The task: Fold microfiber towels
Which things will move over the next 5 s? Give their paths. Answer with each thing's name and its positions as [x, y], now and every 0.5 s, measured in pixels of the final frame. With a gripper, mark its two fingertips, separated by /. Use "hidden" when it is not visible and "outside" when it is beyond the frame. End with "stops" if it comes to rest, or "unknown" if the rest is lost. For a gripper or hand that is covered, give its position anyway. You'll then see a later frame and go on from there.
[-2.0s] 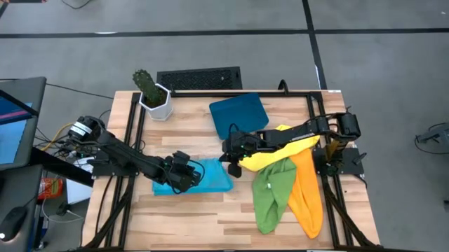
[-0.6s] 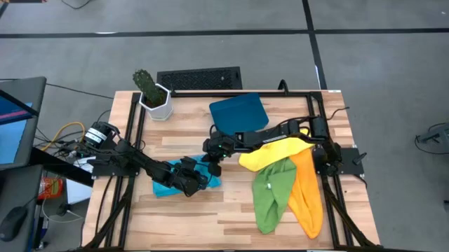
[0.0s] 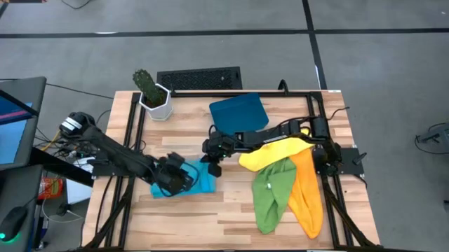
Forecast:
robot's left gripper: [188, 173]/[188, 173] [189, 180]/[189, 180] [195, 182]/[195, 182] [184, 176]/[184, 176] [189, 178]/[189, 178] [192, 178]/[192, 178] [193, 176]/[193, 176] [184, 178]/[184, 178] [189, 175]/[189, 175] stops
robot's right gripper: [201, 162]/[201, 161] [198, 164]/[198, 164] [199, 164]/[199, 163] [199, 165]/[200, 164] [200, 175]/[200, 174] [199, 168]/[199, 167] [202, 165]/[202, 164] [202, 165]/[202, 164] [202, 167]/[202, 166] [201, 163]/[202, 161] [202, 166]/[202, 163]

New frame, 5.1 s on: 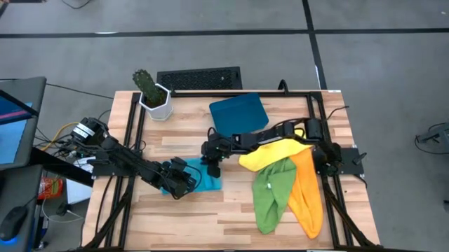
robot's left gripper: [190, 175]/[190, 175] [190, 175]/[190, 175] [190, 175]/[190, 175] [190, 175]/[190, 175] [192, 173]/[192, 173] [197, 160]/[197, 160] [213, 164]/[213, 164] [204, 167]/[204, 167] [204, 163]/[204, 163] [206, 169]/[206, 169] [202, 171]/[202, 171]
robot's right gripper: [201, 163]/[201, 159] [200, 162]/[201, 153] [211, 175]/[212, 171] [213, 179]/[213, 178] [203, 182]/[203, 180] [209, 163]/[209, 162] [221, 164]/[222, 163] [220, 168]/[220, 168] [217, 166]/[217, 166] [217, 168]/[218, 167] [217, 159]/[217, 158]

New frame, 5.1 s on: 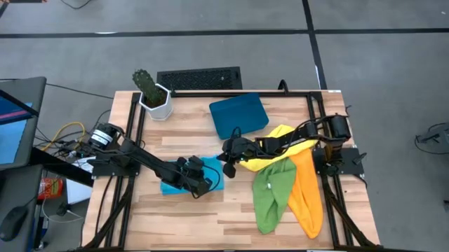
robot's left gripper: [203, 171]/[203, 171] [200, 172]/[200, 172] [201, 173]/[201, 173] [201, 173]/[201, 173] [207, 167]/[207, 167] [204, 160]/[204, 160] [200, 161]/[200, 161] [202, 161]/[202, 161] [204, 178]/[204, 178] [200, 185]/[200, 185] [199, 181]/[199, 181]
robot's right gripper: [217, 159]/[217, 158] [219, 159]/[219, 159] [217, 162]/[217, 161] [212, 157]/[212, 156] [213, 163]/[213, 162] [213, 164]/[214, 163] [210, 178]/[210, 177] [213, 190]/[213, 190] [212, 189]/[212, 189] [213, 189]/[213, 188] [210, 184]/[210, 183]

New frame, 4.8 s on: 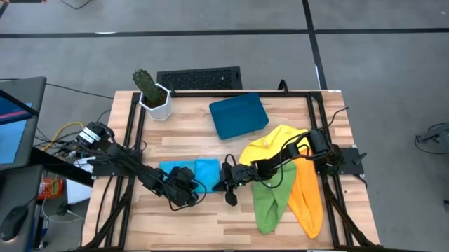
blue microfiber towel: [190, 176] [189, 177] [189, 177] [189, 177] [190, 178] [195, 177] [200, 176] [204, 176] [205, 177] stops
robot's left gripper: [197, 186]/[197, 186] [175, 166]/[175, 166] [161, 164]/[166, 167] [156, 163]/[162, 166] [168, 171]/[168, 171] [182, 167]/[182, 167] [200, 166]/[200, 166] [209, 165]/[209, 165] [215, 167]/[215, 167] [218, 163]/[218, 163] [220, 163]/[225, 165]
robot's right gripper: [212, 189]/[212, 189] [211, 176]/[211, 175] [213, 177]/[213, 173] [214, 179]/[214, 175] [214, 178]/[214, 175] [218, 178]/[218, 176] [223, 176]/[223, 175] stops

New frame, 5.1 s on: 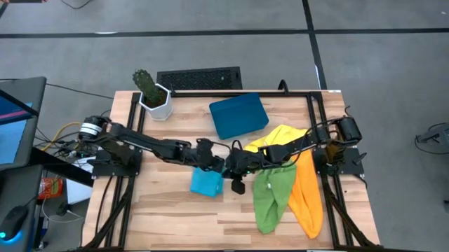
blue microfiber towel: [208, 177] [208, 175] [209, 174] [211, 171] stops
robot's left gripper: [218, 162]/[224, 164] [207, 166]/[209, 168] [209, 171]/[210, 171] [212, 182]/[212, 182] [206, 187]/[208, 189] [199, 188]/[203, 192] [198, 188]/[201, 191] [197, 187]/[201, 191] [199, 179]/[203, 182] [203, 159]/[207, 161] [207, 169]/[211, 172]
robot's right gripper: [221, 177]/[221, 175] [217, 172]/[217, 170] [214, 158]/[215, 156] [218, 162]/[219, 159] [227, 158]/[229, 152] [225, 161]/[226, 155] [224, 155]/[224, 154] [221, 153]/[221, 152] [225, 151]/[226, 145] [214, 162]/[215, 157] [214, 159]/[214, 155]

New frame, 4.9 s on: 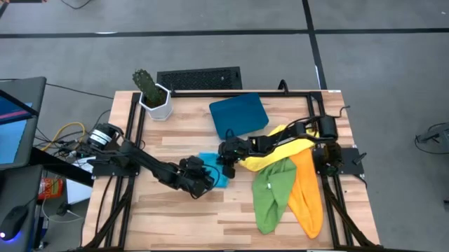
blue microfiber towel: [213, 170] [214, 170] [213, 172] [213, 174] [213, 175] [213, 175] [214, 171] [216, 157] [225, 136] [234, 114] [236, 115]
robot's left gripper: [206, 169]/[211, 172] [207, 170]/[211, 173] [208, 177]/[211, 180] [201, 183]/[204, 187] [203, 185]/[206, 189] [203, 184]/[206, 188] [201, 177]/[204, 182] [190, 162]/[194, 166] stops
robot's right gripper: [216, 163]/[216, 160] [220, 158]/[221, 155] [224, 158]/[224, 154] [226, 162]/[227, 157] [218, 164]/[218, 153] [216, 168]/[217, 157] [219, 167]/[219, 166] [219, 141]/[219, 141] [228, 104]/[228, 104] [240, 108]/[241, 107] [243, 113]/[248, 109]

